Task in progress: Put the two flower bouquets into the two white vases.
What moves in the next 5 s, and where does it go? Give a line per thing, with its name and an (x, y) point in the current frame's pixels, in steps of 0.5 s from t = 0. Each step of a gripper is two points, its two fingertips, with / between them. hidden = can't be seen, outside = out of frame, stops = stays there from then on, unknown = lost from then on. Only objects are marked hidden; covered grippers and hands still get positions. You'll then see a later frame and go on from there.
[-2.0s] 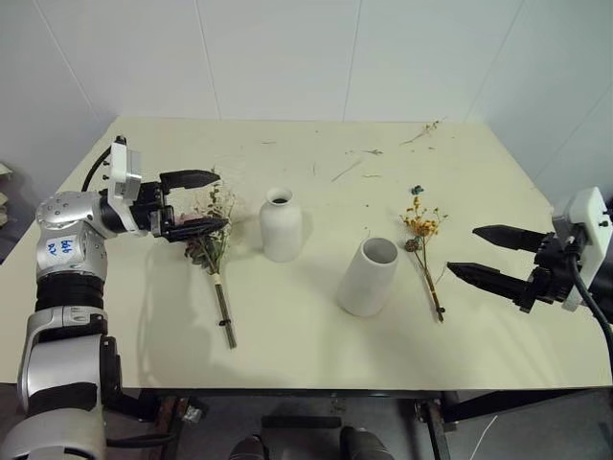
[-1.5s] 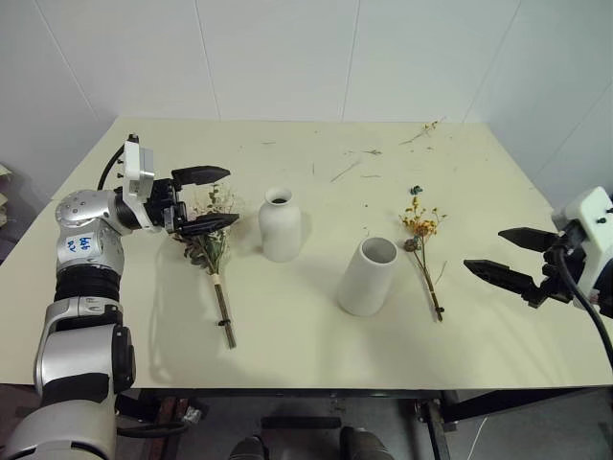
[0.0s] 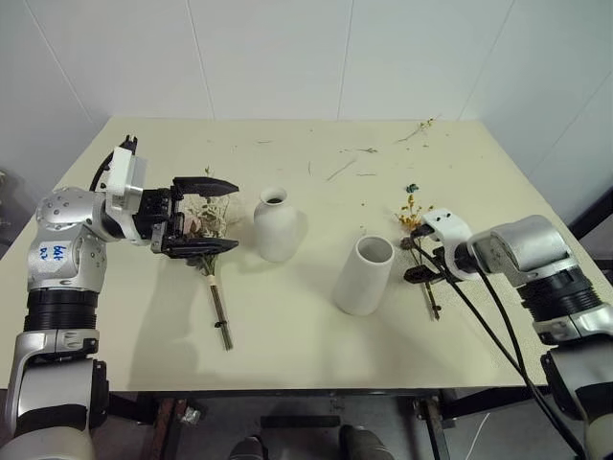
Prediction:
yellow dried flower bouquet: (423, 247) (423, 247) (430, 234) (426, 79) (418, 79) (409, 127) (400, 163) (389, 213) (395, 223) stops
left gripper: (239, 189)/(239, 243) (239, 193)/(239, 246) (243, 186)/(244, 240) (254, 179)/(255, 230) (256, 177)/(257, 228) (255, 177)/(256, 228) (255, 177)/(256, 228) (257, 178)/(257, 229) (255, 174)/(258, 224) (208, 156)/(232, 189) (193, 222)/(194, 234)
right gripper: (414, 274)/(403, 277) (420, 271)/(416, 273) (427, 248)/(424, 251) (410, 133)/(405, 138) (384, 148)/(379, 153) (372, 193)/(368, 198) (371, 218)/(366, 222) (384, 228)/(364, 254) (438, 245)/(411, 284) (451, 228)/(428, 275) (441, 239)/(429, 281)

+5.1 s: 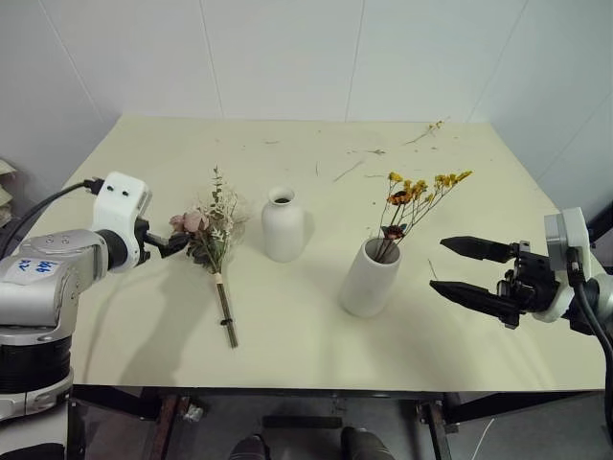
pink and white flower bouquet: (212, 247) (212, 247) (212, 247) (212, 247) (208, 223) (215, 152) (239, 21) (277, 29) (292, 37) (285, 46) (292, 75)
left gripper: (190, 236)/(186, 243) (204, 290)/(198, 297) (241, 286)/(230, 293) (253, 283)/(239, 289) (231, 267)/(225, 271) (229, 204)/(228, 206) (255, 75)/(260, 78) (293, 83)/(297, 88) (308, 94)/(312, 99) (298, 98)/(303, 104) (295, 115)/(306, 123)
right gripper: (440, 241)/(429, 283) (431, 245)/(425, 285) (429, 248)/(424, 286) (430, 256)/(425, 293) (436, 254)/(428, 293) (437, 246)/(423, 285) (432, 227)/(406, 269) (386, 228)/(357, 263) (365, 220)/(321, 250) (360, 235)/(319, 262) (361, 229)/(320, 257)

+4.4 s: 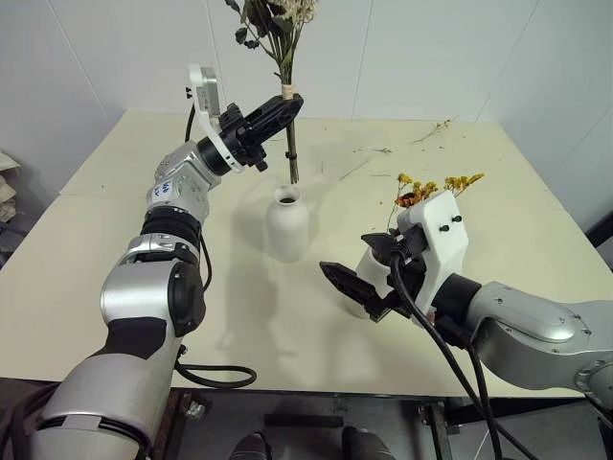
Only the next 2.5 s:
pink and white flower bouquet: (284, 40) (291, 69) (298, 98) (306, 130) (309, 133) (310, 134)
left gripper: (299, 95)/(303, 100) (295, 111)/(305, 119) (292, 128)/(308, 138) (285, 140)/(312, 156) (233, 157)/(248, 188) (205, 163)/(215, 200)
right gripper: (360, 237)/(319, 263) (361, 230)/(320, 258) (362, 224)/(321, 254) (363, 219)/(322, 251) (416, 234)/(379, 270) (461, 246)/(428, 287)

